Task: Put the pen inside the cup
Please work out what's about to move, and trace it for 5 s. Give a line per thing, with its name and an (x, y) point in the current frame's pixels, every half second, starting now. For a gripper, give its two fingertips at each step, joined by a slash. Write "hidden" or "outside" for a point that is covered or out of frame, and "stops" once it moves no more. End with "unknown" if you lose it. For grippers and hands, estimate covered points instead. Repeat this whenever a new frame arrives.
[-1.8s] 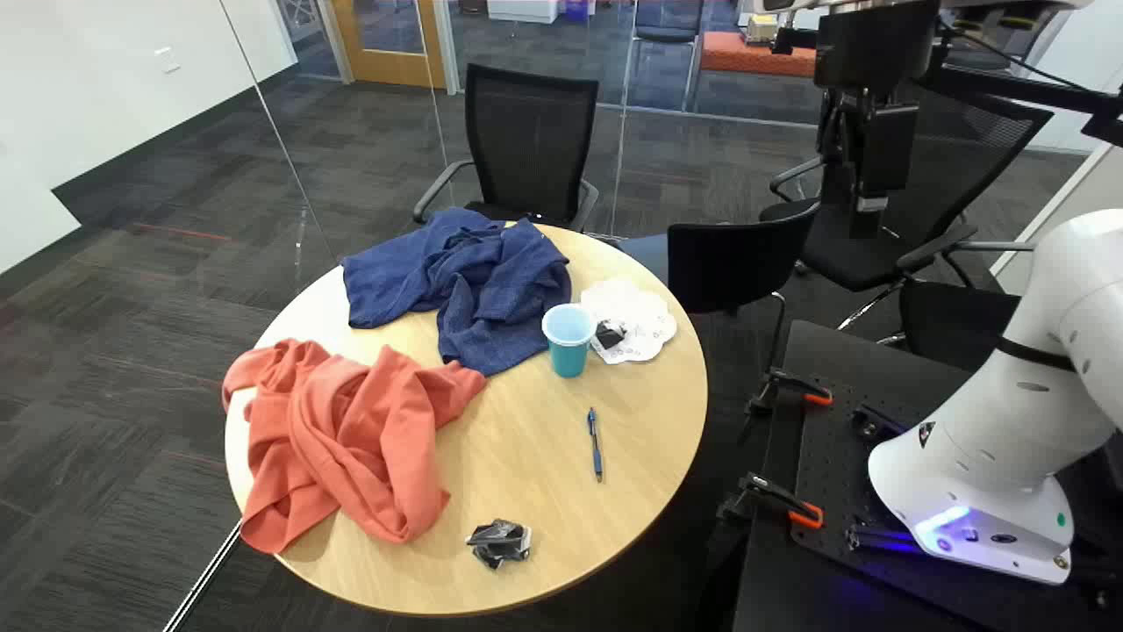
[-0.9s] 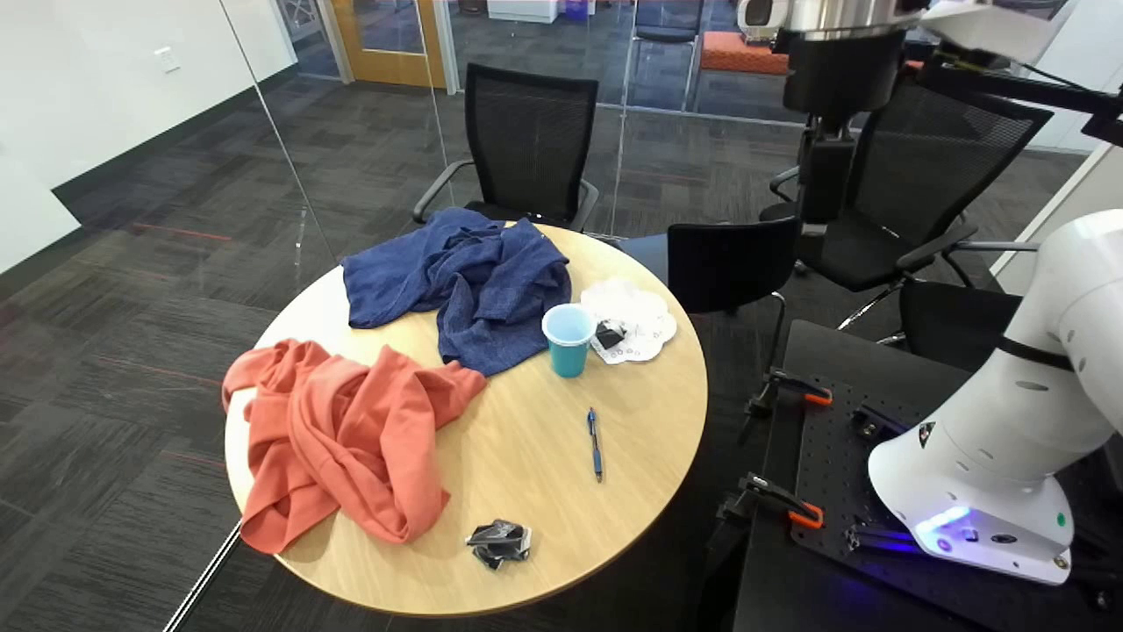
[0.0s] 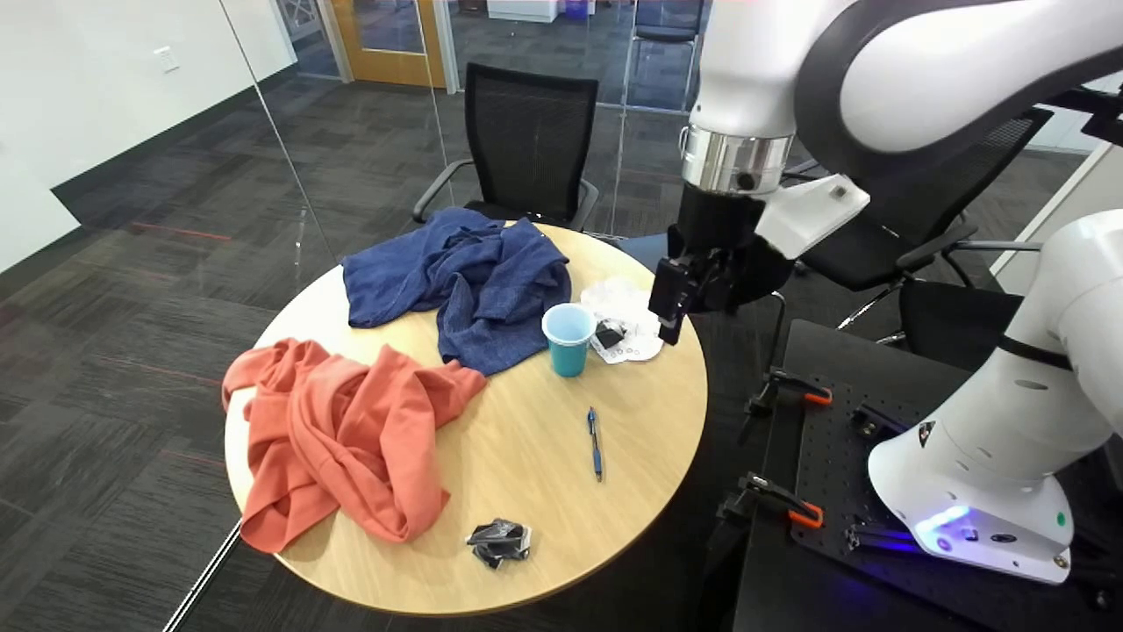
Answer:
gripper: (709, 309)/(667, 339) (685, 339)/(639, 367) (684, 340)/(638, 368) (663, 360)/(614, 382) (643, 386)/(590, 400) (627, 400)/(575, 408) (624, 406)/(573, 411) (624, 411)/(574, 414) (621, 415)/(573, 417) (618, 419)/(575, 421) (597, 421)/(582, 421)

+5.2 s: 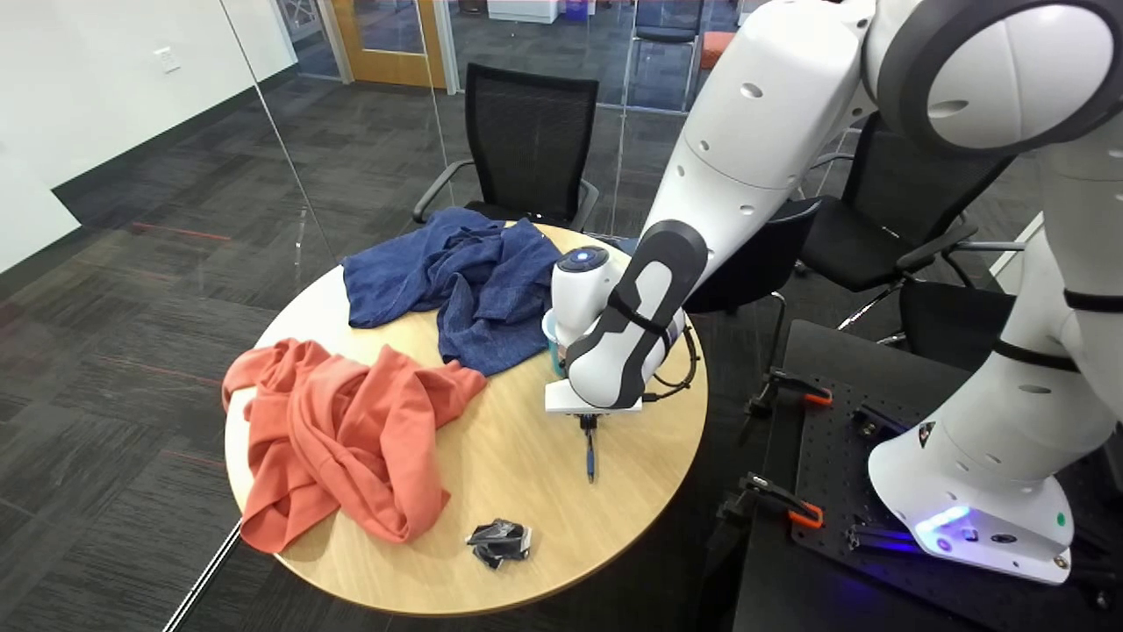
blue pen: (590, 444) (574, 412) (558, 380) (563, 354) (571, 329) (579, 307) (586, 295) hidden hidden hidden hidden
gripper: (593, 422)/(584, 422) (568, 411)/(558, 412) (558, 355)/(549, 355) (561, 311)/(551, 311) (569, 293)/(558, 292) (586, 276)/(576, 275) (596, 258)/(586, 257) (586, 247)/(576, 246) (576, 253)/(567, 253) (570, 262)/(561, 262) (592, 245)/(582, 245)

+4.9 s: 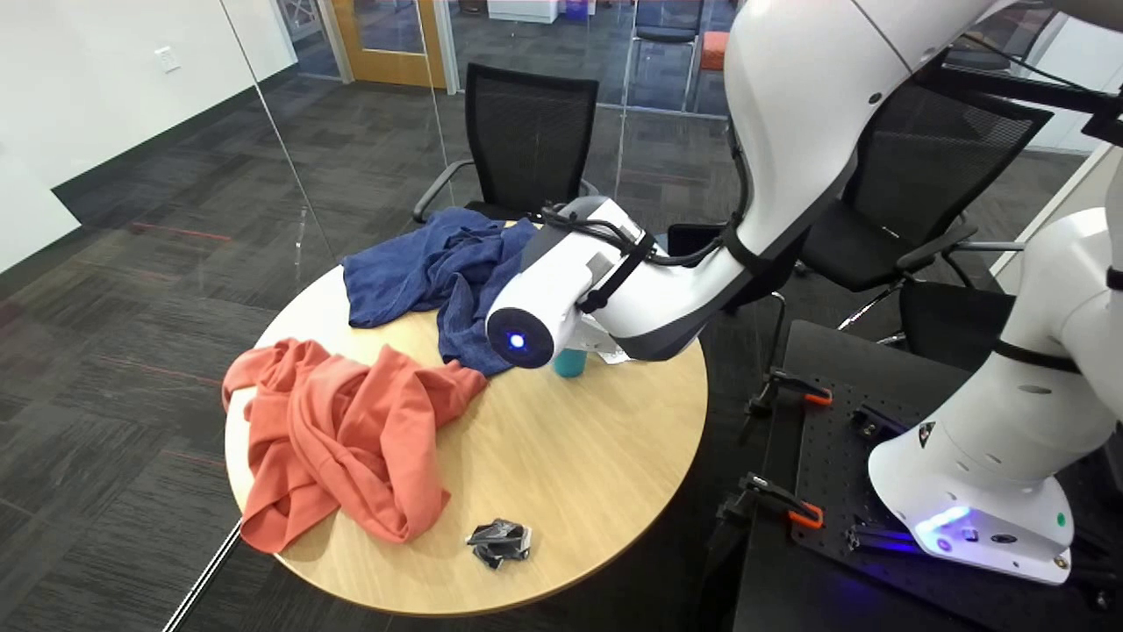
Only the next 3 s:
gripper: (591, 246)/(581, 245) (583, 247)/(573, 246) (566, 246)/(556, 245) (564, 260)/(554, 260) (567, 277)/(558, 277) (567, 293)/(558, 294) (575, 294)/(544, 297)

